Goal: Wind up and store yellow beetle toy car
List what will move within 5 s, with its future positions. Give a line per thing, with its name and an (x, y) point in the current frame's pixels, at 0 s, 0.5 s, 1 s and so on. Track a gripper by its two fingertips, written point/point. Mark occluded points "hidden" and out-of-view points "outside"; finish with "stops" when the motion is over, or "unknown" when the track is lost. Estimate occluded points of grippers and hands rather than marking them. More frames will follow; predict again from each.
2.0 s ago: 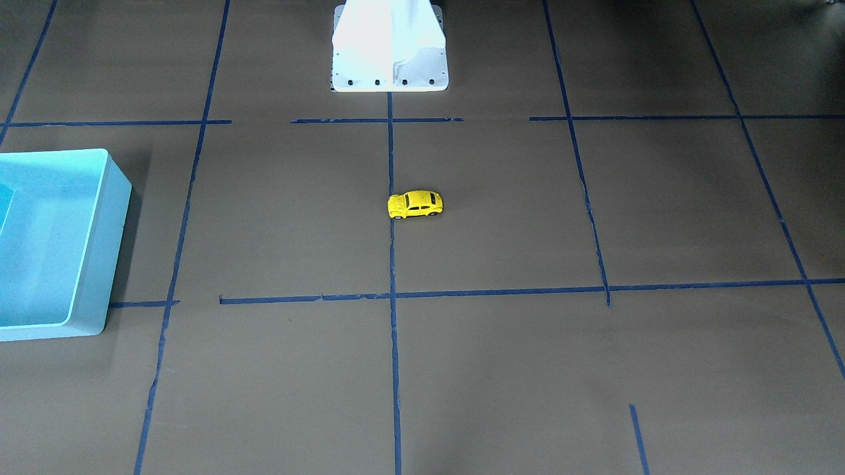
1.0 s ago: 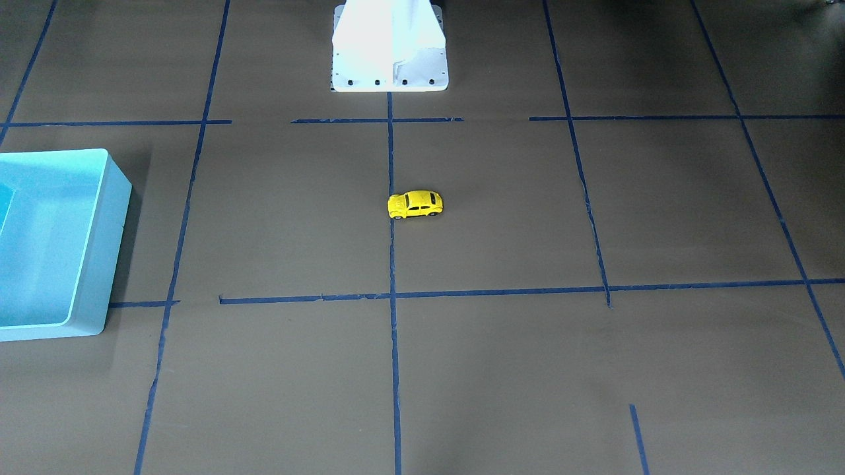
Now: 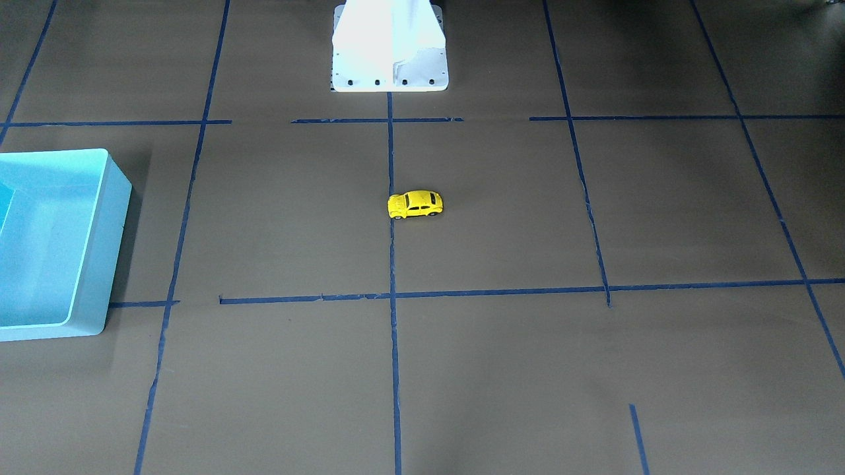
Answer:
robot's left gripper: outside outside/(801, 174) (677, 230)/(635, 191) (537, 213)/(514, 169) (484, 195)/(467, 149) (442, 220)/(432, 175) (411, 220)/(406, 177) (408, 212)/(402, 170) (404, 218)/(399, 178) stops

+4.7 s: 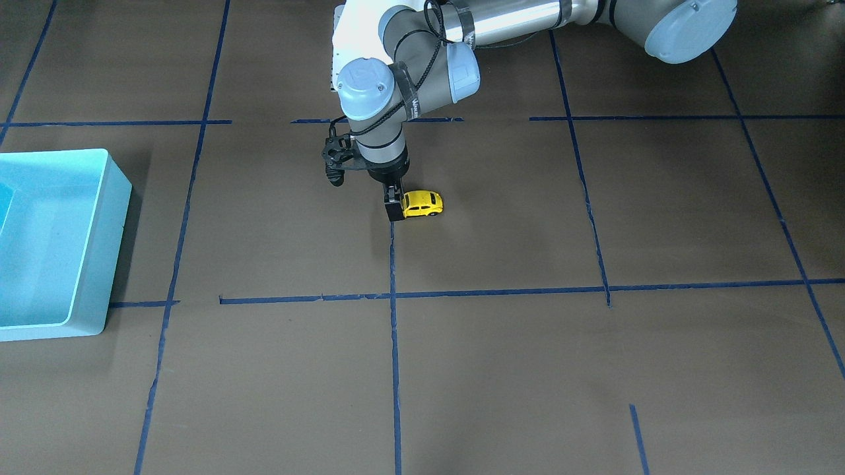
yellow beetle toy car: (415, 205) (415, 205) (415, 205) (415, 205) (406, 197) (398, 190) (390, 190) (384, 194) (384, 195) (388, 195) (396, 195)
robot's left gripper: (399, 218)/(396, 180) (402, 222)/(399, 184) (400, 223)/(398, 186) (401, 225)/(398, 190) (397, 218)/(396, 198) (386, 208)/(385, 187) (360, 195)/(362, 174) (362, 204)/(363, 183) (364, 206)/(365, 185) (367, 205)/(369, 185) (375, 206)/(376, 185)

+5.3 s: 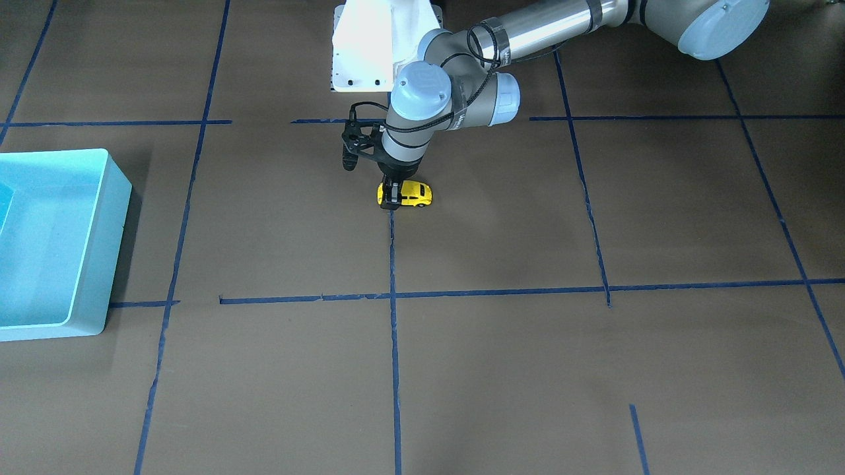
yellow beetle toy car: (405, 194) (425, 193) (445, 193) (350, 190) (256, 187) (161, 185) stops
robot's left gripper: (385, 206)/(386, 186) (406, 206)/(407, 185) (426, 204)/(426, 184) (441, 205)/(441, 183) (478, 211)/(477, 174) (549, 211)/(541, 173) (639, 197)/(619, 160) (743, 181)/(705, 148) outside/(800, 131) outside/(838, 127) outside
robot's right gripper: outside outside outside outside outside outside outside outside outside (60, 89)/(8, 127) (122, 95)/(91, 139)

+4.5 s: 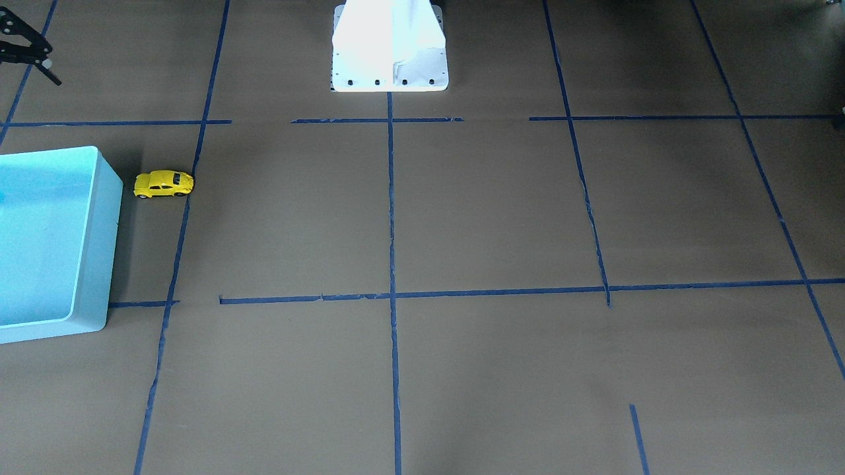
yellow beetle toy car: (164, 183) (164, 183) (164, 183) (164, 183) (165, 183) (165, 182) (164, 181) (162, 181) (161, 171) (160, 161) (158, 152)
robot's left gripper: outside/(838, 127) outside outside outside outside outside outside outside outside outside outside
robot's right gripper: (60, 89)/(8, 127) (122, 95)/(91, 139) (153, 127)/(134, 168) (155, 154)/(142, 193) (171, 152)/(162, 190) (174, 150)/(166, 188) (169, 152)/(161, 190) (165, 160)/(157, 196) (176, 165)/(170, 196) (174, 168)/(171, 187) (167, 145)/(162, 166)

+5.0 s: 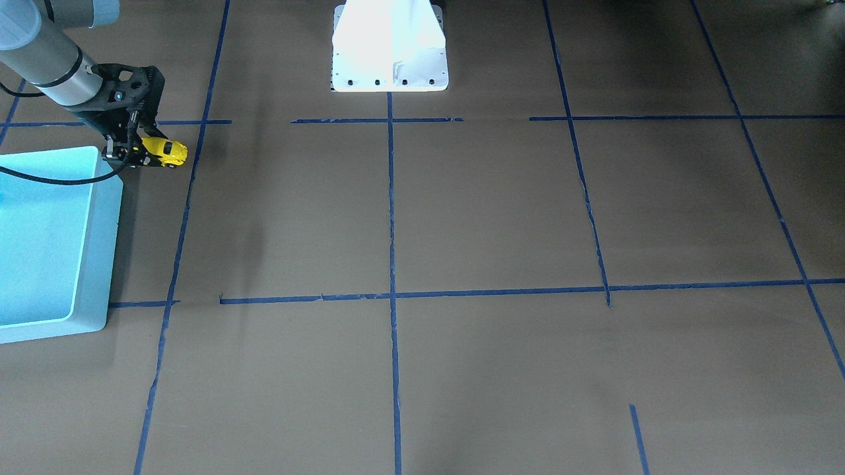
yellow beetle toy car: (158, 152) (99, 171) (40, 190) (5, 207) (21, 220) (37, 232) (44, 240) (47, 242) stops
robot's right gripper: (167, 145)/(162, 166) (90, 158)/(84, 181) (2, 184)/outside (10, 204)/(2, 226) (44, 213)/(39, 234) (55, 225)/(50, 246) (59, 234)/(55, 255) (60, 229)/(52, 264) (19, 225)/outside outside outside

